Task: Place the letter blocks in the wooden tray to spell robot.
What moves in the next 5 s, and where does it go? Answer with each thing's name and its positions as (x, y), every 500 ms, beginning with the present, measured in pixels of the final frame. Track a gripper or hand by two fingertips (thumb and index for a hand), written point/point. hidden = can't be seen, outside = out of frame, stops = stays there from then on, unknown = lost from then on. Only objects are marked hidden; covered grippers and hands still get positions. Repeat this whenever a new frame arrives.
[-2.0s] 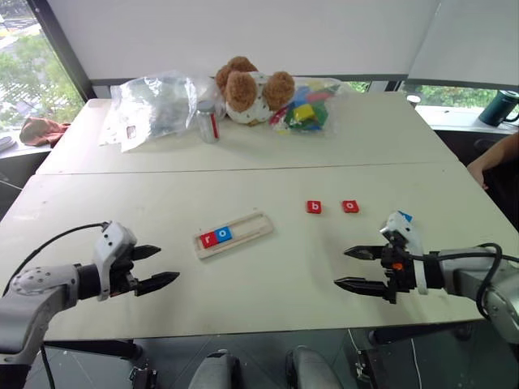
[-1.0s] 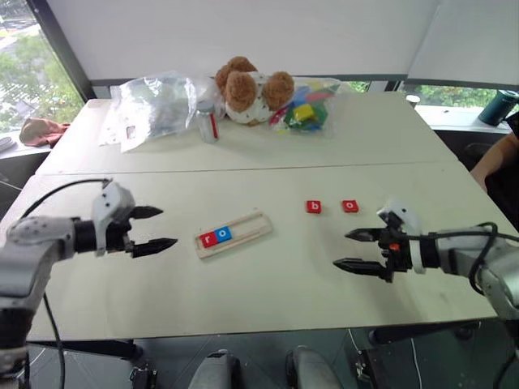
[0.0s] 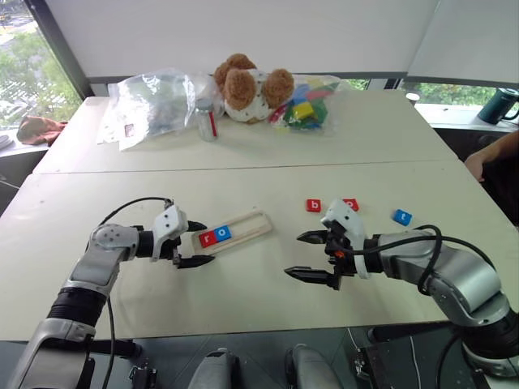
wooden tray: (233, 235) (245, 236) (261, 238) (268, 239) stops
red letter r block: (208, 239) (221, 238) (236, 237) (242, 237) stops
blue letter o block: (223, 234) (236, 235) (252, 235) (258, 236) stops
red letter b block: (313, 207) (313, 207) (313, 207) (313, 207) (313, 207) (310, 203) (349, 222) (349, 238) stops
left gripper: (208, 227)/(216, 257) (220, 226)/(225, 257) (236, 225)/(239, 255) (240, 223)/(241, 254) (204, 203)/(210, 237) (205, 202)/(216, 236) (231, 202)/(234, 238) (234, 206)/(237, 241) (227, 210)/(230, 246) (220, 224)/(222, 263) (214, 223)/(217, 261)
right gripper: (296, 238)/(284, 270) (315, 227)/(297, 253) (339, 214)/(314, 233) (344, 198)/(313, 206) (323, 207)/(292, 211) (319, 201)/(303, 206) (357, 222)/(341, 227) (362, 220)/(338, 225) (366, 202)/(341, 214) (351, 219)/(345, 248) (345, 229)/(342, 249)
human hand: (483, 180)/(478, 182) (484, 180)/(479, 185) (485, 184)/(480, 187) (481, 186)/(476, 187) (487, 194)/(482, 196) (486, 196)/(481, 199) (480, 187)/(475, 188) (478, 177)/(477, 181) (476, 176)/(479, 180) (482, 185)/(479, 187) (487, 192)/(482, 195)

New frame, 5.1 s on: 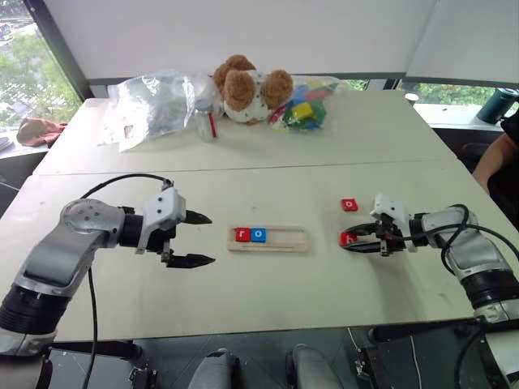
red letter b block: (349, 238) (288, 232) (280, 230) (270, 234) stops
red letter o block: (349, 206) hidden hidden hidden hidden hidden (349, 206) (348, 205) (347, 209) (350, 222) (352, 235)
left gripper: (212, 222)/(216, 260) (208, 222)/(212, 259) (210, 224)/(215, 261) (210, 223)/(216, 260) (209, 221)/(216, 257) (214, 217)/(222, 253) (234, 209)/(242, 245) (239, 211)/(247, 246) (235, 215)/(244, 250) stops
right gripper: (345, 231)/(341, 247) (284, 223)/(282, 239) (277, 221)/(275, 238) (266, 224)/(264, 241) (262, 220)/(259, 242) (278, 199)/(268, 225) (341, 171)/(314, 185) (359, 198)/(335, 204) (358, 195)/(336, 199) (366, 183)/(338, 190) (374, 171)/(340, 181)
human hand: (488, 194)/(483, 196) (493, 194)/(488, 197) (483, 183)/(482, 186) (476, 174)/(480, 178) (478, 176)/(479, 179) (485, 184)/(480, 186) (491, 193)/(486, 195) (489, 192)/(484, 195) (486, 187)/(483, 190) (481, 181)/(483, 184) (477, 175)/(483, 178)

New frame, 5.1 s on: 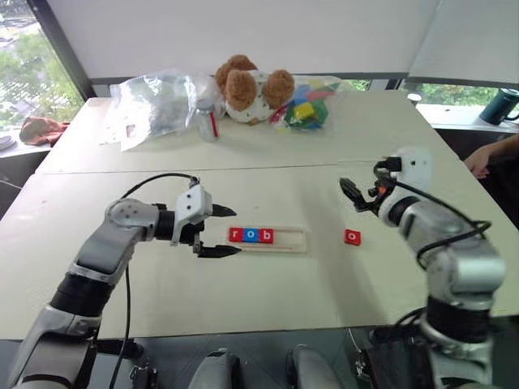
red letter o block: (353, 237) (352, 237) (351, 237) (309, 226) (285, 228) (281, 234) stops
left gripper: (238, 214)/(242, 250) (234, 220)/(238, 257) (229, 226)/(232, 263) (218, 226)/(222, 262) (217, 225)/(223, 261) (219, 225)/(225, 261) (220, 223)/(227, 258) (220, 220)/(228, 256) (221, 219)/(229, 254) (235, 215)/(242, 254) (249, 216)/(255, 254)
right gripper: (375, 169)/(341, 179) (356, 203)/(337, 219) (350, 221)/(341, 238) (306, 218)/(302, 234) (281, 219)/(278, 236) (277, 225)/(274, 242) (276, 218)/(273, 240) (278, 209)/(275, 241) (282, 211)/(278, 244) (346, 197)/(327, 214) (402, 206)/(370, 210)
human hand: (476, 173)/(483, 177) (485, 183)/(486, 186) (488, 190)/(485, 193) (494, 197)/(489, 199) (493, 191)/(488, 194) (484, 178)/(478, 182) (474, 171)/(480, 174) (480, 173)/(481, 177) (487, 182)/(481, 186) (494, 195)/(489, 197) (490, 193)/(485, 195)

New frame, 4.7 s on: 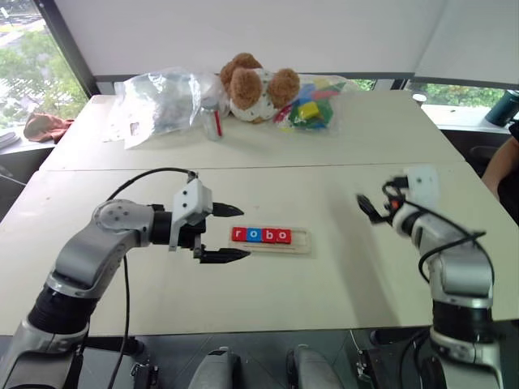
blue letter t block: hidden (401, 217) (379, 221) (357, 225) (342, 227) (341, 227) (344, 228) (327, 231) (306, 235) (296, 236) (296, 236)
left gripper: (244, 213)/(251, 253) (252, 217)/(257, 255) (246, 219)/(251, 257) (240, 222)/(245, 258) (236, 223)/(242, 259) (224, 213)/(233, 247) (217, 214)/(226, 247) stops
right gripper: (388, 188)/(358, 195) (412, 217)/(379, 220) (389, 221)/(362, 223) (366, 224)/(345, 227) (357, 224)/(332, 226) (350, 217)/(338, 239) (343, 220)/(339, 238) (325, 224)/(322, 240) (303, 227)/(302, 244) (293, 224)/(293, 245) (291, 215)/(290, 244)
human hand: (499, 199)/(494, 202) (484, 188)/(479, 190) (480, 181)/(479, 185) (477, 175)/(479, 179) (472, 172)/(477, 177) (477, 181)/(474, 183) (486, 190)/(481, 192) (497, 189)/(490, 192) (509, 187)/(500, 190) (510, 182)/(501, 185) (501, 172)/(496, 177)

